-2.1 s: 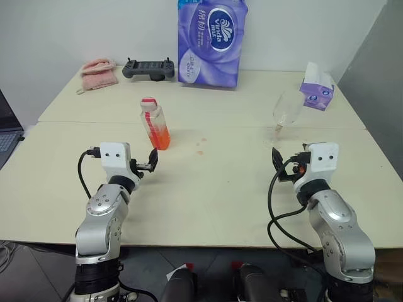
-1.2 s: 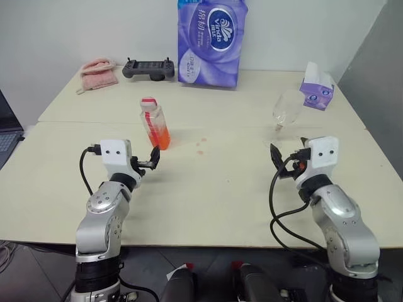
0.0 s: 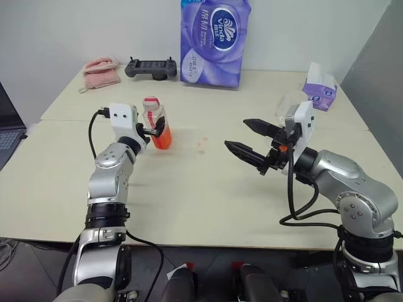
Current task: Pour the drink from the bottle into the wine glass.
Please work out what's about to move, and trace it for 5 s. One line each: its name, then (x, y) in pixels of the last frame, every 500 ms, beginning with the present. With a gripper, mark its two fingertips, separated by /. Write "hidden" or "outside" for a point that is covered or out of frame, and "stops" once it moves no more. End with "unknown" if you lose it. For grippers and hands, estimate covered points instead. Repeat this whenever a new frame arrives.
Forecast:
clear bottle of orange drink: (156, 125) (157, 125) (157, 125) (180, 130) (207, 137) (218, 143) (219, 151) (220, 155) (218, 152) (222, 154) (231, 161)
white bottle cap with red stripe: (149, 103) (149, 103) (150, 103) (176, 107) (205, 112) (217, 117) (219, 125) (220, 129) (219, 127) (223, 128) (233, 136)
left gripper: (135, 114)/(164, 116) (142, 113)/(166, 115) (146, 111)/(165, 112) (175, 115)/(189, 121) (208, 122)/(216, 133) (224, 127)/(229, 140) (229, 133)/(233, 147) (231, 138)/(235, 152) (229, 136)/(233, 150) (233, 138)/(237, 152) (244, 145)/(247, 161)
right gripper: (224, 142)/(243, 121) (226, 138)/(246, 119) (228, 134)/(249, 115) (217, 121)/(240, 104) (201, 120)/(225, 103) (199, 119)/(216, 106) (218, 132)/(227, 115) (226, 140)/(239, 118) (207, 128)/(228, 111) (213, 133)/(223, 119) (228, 146)/(233, 125)

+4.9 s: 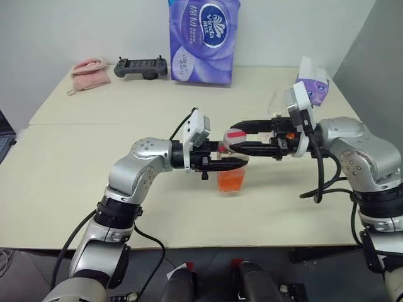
clear bottle of orange drink: (232, 162) (227, 156) (225, 155) (225, 154) (229, 158) (228, 156) stops
white bottle cap with red stripe: (235, 137) (227, 131) (227, 129) (227, 128) (231, 133) (230, 131) stops
left gripper: (245, 147)/(248, 162) (239, 140)/(242, 155) (237, 138)/(241, 153) (237, 138)/(241, 152) (241, 143)/(245, 158) (239, 140)/(243, 156) stops
right gripper: (229, 147)/(230, 127) (224, 144)/(242, 118) (213, 133)/(237, 111) (215, 131)/(228, 118) (228, 146)/(235, 122) (220, 142)/(237, 117) (214, 135)/(236, 112) (224, 140)/(245, 116) (233, 144)/(252, 121) (229, 142)/(248, 119) (224, 134)/(246, 112)

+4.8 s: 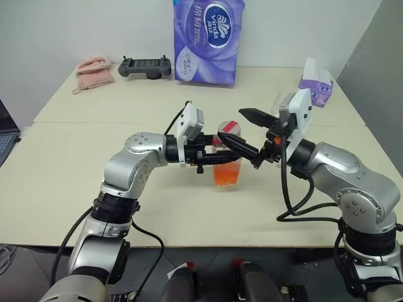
clear bottle of orange drink: (227, 155) (227, 155) (227, 155) (227, 155) (230, 157) (230, 155) (230, 155) (230, 155) (228, 154) (222, 149) (196, 124)
white bottle cap with red stripe: (229, 130) (229, 130) (229, 130) (230, 130) (232, 132) (232, 130) (232, 129) (259, 91) (273, 136) (280, 177) (280, 177)
left gripper: (239, 139)/(242, 154) (239, 139)/(243, 154) (239, 140)/(243, 155) (239, 140)/(243, 155) (242, 143)/(245, 158) (241, 140)/(245, 156) (242, 140)/(246, 156) (241, 140)/(245, 155) (240, 139)/(244, 154) (231, 133)/(236, 147) (195, 109)/(208, 117)
right gripper: (217, 133)/(239, 111) (235, 136)/(256, 114) (229, 135)/(246, 116) (218, 132)/(230, 118) (225, 141)/(236, 122) (234, 148)/(249, 122) (222, 133)/(234, 118) (246, 90)/(260, 83) (259, 133)/(280, 126) (258, 162)/(283, 149) (240, 127)/(263, 101)

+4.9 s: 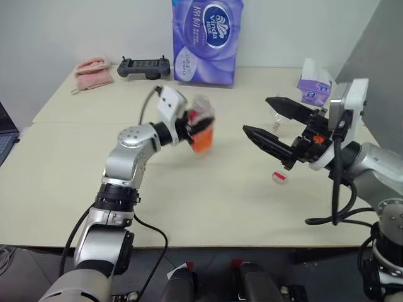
clear bottle of orange drink: (201, 125) (174, 122) (153, 120) (155, 120) (152, 120) (151, 120) stops
wine glass: (285, 117) (285, 117) (285, 117) (285, 117) (285, 117) (285, 117) (285, 117) (282, 117) (279, 116) (253, 113) (217, 116)
left gripper: (202, 109)/(214, 118) (168, 107)/(183, 112) (141, 106)/(160, 108) (139, 109)/(166, 110) (138, 124)/(165, 129) (159, 138)/(182, 151) (199, 133)/(216, 152) (198, 131)/(216, 150) (195, 132)/(213, 151) (174, 146)/(195, 163) (144, 162)/(170, 175)
right gripper: (243, 126)/(266, 99) (230, 131)/(250, 107) (219, 135)/(238, 113) (218, 135)/(238, 113) (225, 144)/(246, 124) (247, 153)/(271, 139) (264, 141)/(292, 134) (262, 134)/(285, 129) (264, 130)/(277, 127) (246, 127)/(252, 125) (212, 131)/(217, 128)

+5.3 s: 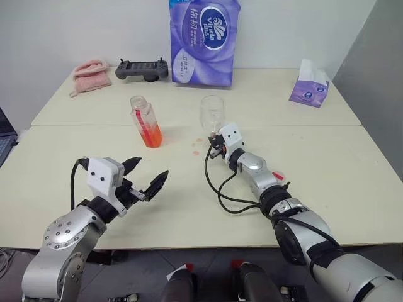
clear bottle of orange drink: (148, 121) (148, 121) (148, 121) (148, 121) (148, 121) (148, 121) (149, 121) (160, 110) (175, 92) (179, 86) (184, 84)
left gripper: (142, 157)/(169, 170) (149, 152)/(174, 165) (144, 148)/(170, 160) (122, 137)/(150, 139) (128, 123)/(155, 125) (134, 117)/(161, 118) (137, 117)/(156, 118) (152, 104)/(168, 110) (173, 83)/(187, 95) (185, 74)/(188, 89) (192, 72)/(192, 88)
right gripper: (209, 138)/(215, 135) (203, 142)/(223, 130) (220, 151)/(238, 137) (223, 165)/(241, 144) (227, 164)/(248, 144) (231, 161)/(253, 143) (234, 158)/(257, 140) (235, 147)/(259, 130) (236, 131)/(262, 114) (237, 128)/(263, 111) (238, 127)/(265, 110)

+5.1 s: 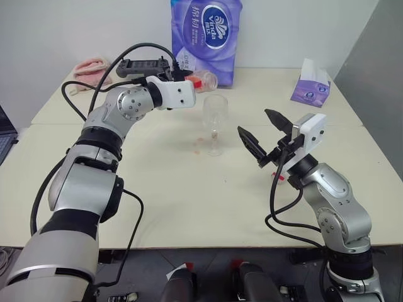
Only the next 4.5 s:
clear bottle of orange drink: (185, 83) (188, 79) (189, 75) (190, 73) (189, 72) (188, 74) (164, 75) (146, 109) (144, 117) (145, 118)
left gripper: (193, 72)/(193, 88) (195, 70)/(194, 86) (197, 68)/(193, 84) (197, 66)/(192, 82) (196, 64)/(192, 81) (194, 63)/(195, 79) (154, 72)/(170, 77) (134, 105)/(152, 105) (130, 115)/(152, 116) (126, 121)/(154, 123)
right gripper: (238, 126)/(265, 109) (238, 125)/(265, 109) (238, 124)/(266, 108) (238, 123)/(266, 107) (238, 123)/(265, 107) (236, 122)/(264, 106) (234, 158)/(256, 137) (228, 171)/(247, 146) (228, 168)/(247, 145) (228, 167)/(247, 143)

